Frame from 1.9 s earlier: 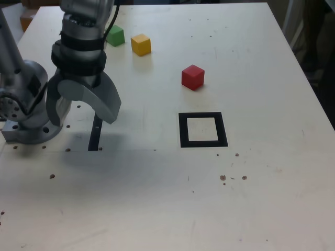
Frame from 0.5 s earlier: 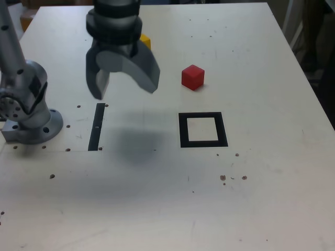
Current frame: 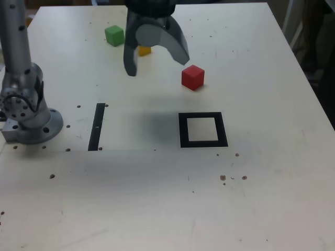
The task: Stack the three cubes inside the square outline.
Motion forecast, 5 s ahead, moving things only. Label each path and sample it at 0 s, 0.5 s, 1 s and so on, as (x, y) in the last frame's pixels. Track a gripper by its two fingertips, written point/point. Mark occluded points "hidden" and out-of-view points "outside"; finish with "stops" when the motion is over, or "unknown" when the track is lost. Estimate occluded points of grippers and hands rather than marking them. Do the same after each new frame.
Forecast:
red cube: (193, 77) (193, 77) (193, 77) (193, 77) (193, 78) (194, 78) (195, 78) (198, 89) (203, 106) (200, 121) (203, 122)
gripper: (181, 75)/(135, 68) (203, 63)/(161, 60) (211, 69)/(175, 70) (208, 84)/(179, 89) (199, 79)/(180, 84) (198, 80)/(184, 83) (197, 81)/(187, 83) (202, 88)/(189, 88) (207, 110)/(194, 109) (206, 124)/(192, 123) (233, 124)/(190, 122)

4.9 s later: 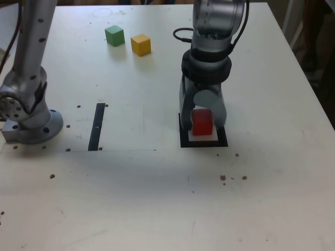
yellow cube: (141, 45) (141, 45) (141, 45) (141, 45) (141, 45) (141, 45) (140, 45) (153, 50) (165, 54) (178, 58) (183, 81)
gripper: (230, 125)/(191, 122) (231, 111)/(186, 108) (204, 64)/(165, 64) (172, 34)/(139, 37) (156, 44)/(129, 45) (149, 48)/(129, 49) (144, 51)/(132, 51) (142, 50)/(136, 50) (161, 45)/(153, 45) (178, 63)/(169, 62) (184, 84)/(174, 83)

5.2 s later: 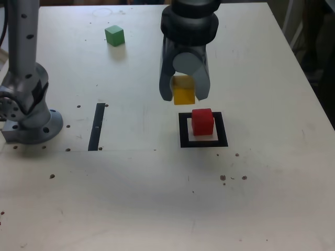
yellow cube: (184, 90) (194, 100) (202, 103) (201, 105) (205, 108) stops
gripper: (185, 93)/(175, 92) (194, 104)/(183, 103) (203, 106)/(193, 105) (204, 109)/(192, 108) (217, 114)/(195, 111) (237, 107)/(190, 101) (220, 61)/(174, 61) (180, 29)/(141, 30) (151, 11)/(118, 15) (132, 11)/(103, 14) (123, 27)/(96, 27)

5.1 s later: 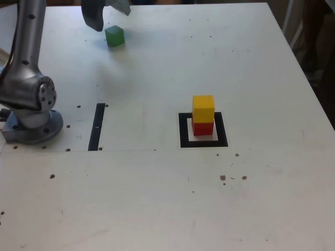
green cube: (115, 36) (115, 36) (114, 37) (113, 37) (121, 32) (135, 24) (153, 25) (167, 40) (182, 57) (198, 76) (198, 82)
gripper: (123, 28)/(96, 29) (124, 43)/(98, 43) (122, 44)/(102, 44) (113, 43)/(105, 43) (117, 39)/(112, 39) (139, 26)/(132, 26) (151, 30)/(143, 29) (165, 43)/(157, 42) (180, 61)/(171, 60) (197, 80)/(188, 79) (196, 83)/(187, 82)

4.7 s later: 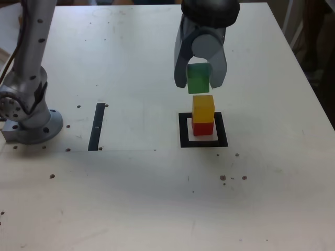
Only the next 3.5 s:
green cube: (198, 78) (198, 84) (201, 87) (203, 89) (205, 92) (206, 95) stops
gripper: (197, 82)/(188, 80) (195, 87)/(187, 85) (197, 91)/(188, 89) (205, 93)/(193, 90) (229, 102)/(191, 93) (232, 92)/(184, 82) (197, 69)/(142, 61) (133, 85)/(83, 70)

